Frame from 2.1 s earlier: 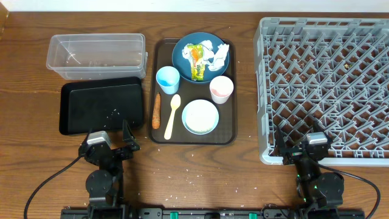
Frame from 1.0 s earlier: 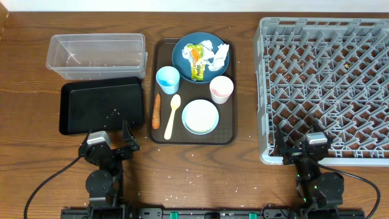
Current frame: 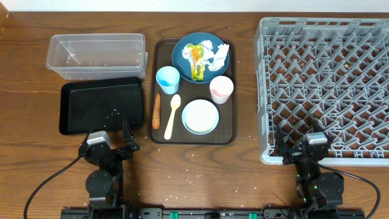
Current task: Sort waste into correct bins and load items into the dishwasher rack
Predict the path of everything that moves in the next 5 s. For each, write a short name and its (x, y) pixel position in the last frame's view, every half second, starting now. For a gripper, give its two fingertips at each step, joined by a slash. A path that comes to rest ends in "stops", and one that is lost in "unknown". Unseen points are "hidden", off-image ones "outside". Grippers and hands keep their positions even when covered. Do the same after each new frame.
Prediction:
yellow snack wrapper: (196, 61) (196, 61) (196, 61) (196, 61) (196, 61) (196, 61) (196, 62) (196, 63) (199, 64) (175, 52) (131, 49)
crumpled white napkin: (207, 55) (207, 55) (207, 55) (207, 55) (207, 55) (207, 55) (208, 55) (209, 55) (210, 57) (187, 45) (143, 41)
robot's left gripper: (94, 129)/(125, 122) (94, 129)/(125, 122) (98, 127)/(129, 122) (92, 96)/(126, 91) (132, 30)/(166, 30) (185, 30)/(211, 32) (186, 51)/(212, 50) (188, 58)/(212, 58) (201, 59)/(201, 59) (178, 26)/(178, 26) (112, 39)/(113, 39)
robot's right gripper: (278, 127)/(311, 122) (281, 125)/(316, 121) (282, 121)/(318, 116) (286, 105)/(325, 97) (279, 77)/(317, 67) (275, 88)/(310, 79) stops

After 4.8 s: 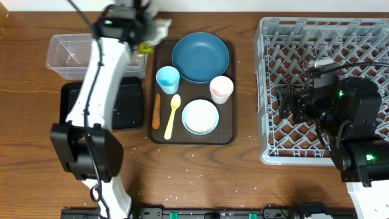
yellow snack wrapper: (144, 41) (112, 61) (111, 57) hidden (112, 57) stops
crumpled white napkin: (156, 31) (125, 57) (125, 59) hidden (125, 59) stops
robot's left gripper: (134, 31)/(135, 31) (110, 54)/(114, 53) (97, 44)/(121, 42) (146, 62)/(168, 63) (173, 79)/(189, 82) (174, 83)/(187, 85) (170, 77)/(185, 78) (195, 95)/(208, 97) (211, 124)/(222, 128) (213, 128)/(220, 131) (213, 128)/(214, 128)
robot's right gripper: (275, 89)/(310, 80) (275, 89)/(310, 81) (273, 87)/(308, 78) (272, 92)/(306, 83) (272, 94)/(306, 85) (272, 95)/(305, 86) (272, 94)/(306, 85) (272, 94)/(305, 85) (272, 97)/(305, 88) stops

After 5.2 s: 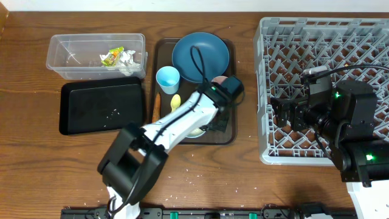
light blue bowl: (193, 120) (154, 97) (141, 94) (128, 91) (117, 88) (113, 88) (111, 89) (112, 90) (117, 91) (127, 91) (165, 110)
white rice: (193, 121) (154, 98) (142, 103) (130, 107) (120, 111) (115, 111) (112, 111) stops
robot's left gripper: (209, 124)/(210, 124) (166, 91)/(166, 91) (112, 89)/(113, 88) (116, 88)/(116, 87) (105, 79)/(105, 79) (97, 78)/(97, 77) (97, 78)/(97, 78) (99, 82)/(98, 81) (107, 81)/(107, 81) (118, 81)/(118, 80) (184, 108)/(184, 107)
robot's right gripper: (271, 99)/(305, 91) (271, 99)/(305, 90) (271, 97)/(304, 88) (269, 97)/(302, 88) (269, 98)/(302, 89) (269, 98)/(302, 89) (269, 98)/(302, 88) (269, 98)/(302, 88) (269, 97)/(302, 88) (268, 96)/(301, 85) (263, 95)/(293, 83)

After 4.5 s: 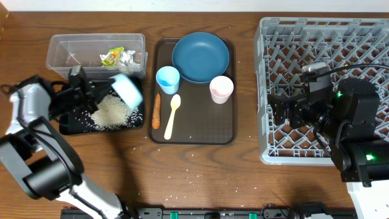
light blue bowl: (127, 91) (165, 110) (192, 121) (199, 120) (199, 116) (199, 117) (199, 118) (188, 113) (245, 48) (280, 25) (297, 43)
robot's left gripper: (118, 81)/(118, 80) (184, 108)/(184, 107) (206, 119)/(207, 119) (192, 107)/(205, 106) (151, 89)/(166, 84) (140, 89)/(158, 84) (138, 92)/(156, 86) (133, 93)/(160, 84) stops
robot's right gripper: (268, 96)/(301, 85) (263, 95)/(293, 83) (260, 93)/(287, 83) (260, 90)/(284, 85) (227, 104)/(245, 101) (213, 116)/(227, 116) (216, 117)/(216, 117) (204, 108)/(204, 108) (271, 46)/(271, 46) (303, 22)/(303, 22) (302, 36)/(302, 36)

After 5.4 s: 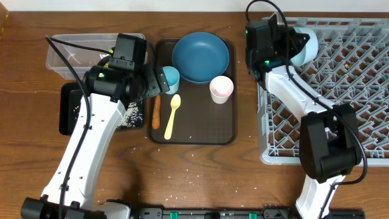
light blue bowl: (303, 46) (290, 54) (280, 64) (277, 64) (277, 64) (277, 64) (277, 64) (277, 64) (277, 64) hidden (277, 64)
pink cup: (221, 89) (221, 89) (221, 89) (221, 89) (221, 89) (221, 89) (221, 89) (221, 90) (218, 88) (208, 74) (209, 69)
robot's left gripper: (132, 92)/(162, 82) (132, 92)/(162, 82) (132, 92)/(162, 82) (132, 92)/(162, 82) (132, 92)/(162, 82) (132, 92)/(162, 82) (169, 77)/(196, 72) (198, 90)/(215, 89) (209, 98)/(212, 97) (196, 78)/(196, 78) (201, 77)/(202, 76)
robot's right gripper: (306, 37)/(306, 37) (290, 44)/(292, 42) (255, 55)/(266, 39) (245, 43)/(264, 31) (215, 82)/(236, 72) (226, 84)/(241, 82) (241, 72)/(260, 73) (264, 72)/(284, 73) (265, 74)/(286, 75) (242, 73)/(261, 69) (216, 78)/(224, 63)

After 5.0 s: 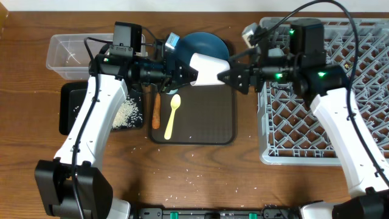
pink cup: (209, 69) (205, 68) (210, 67) (211, 67) (241, 55) (267, 84) (294, 113) (286, 114) stops
robot's left gripper: (201, 77)/(202, 76) (198, 75)/(198, 74) (204, 74)/(204, 74) (205, 74)/(206, 74) (203, 76)/(206, 70) (174, 80)/(186, 75) (161, 82)/(175, 77) (160, 82)/(174, 77) (154, 79)/(171, 74) (176, 83)/(193, 87) (180, 88)/(181, 88)
robot's right gripper: (216, 78)/(224, 63) (211, 78)/(216, 63) (203, 84)/(206, 65) (210, 79)/(211, 62) (241, 64)/(248, 55) (284, 104)/(303, 104) (286, 113)/(305, 114) (270, 115)/(294, 115) (268, 103)/(300, 103) (273, 89)/(306, 89) (273, 87)/(306, 87)

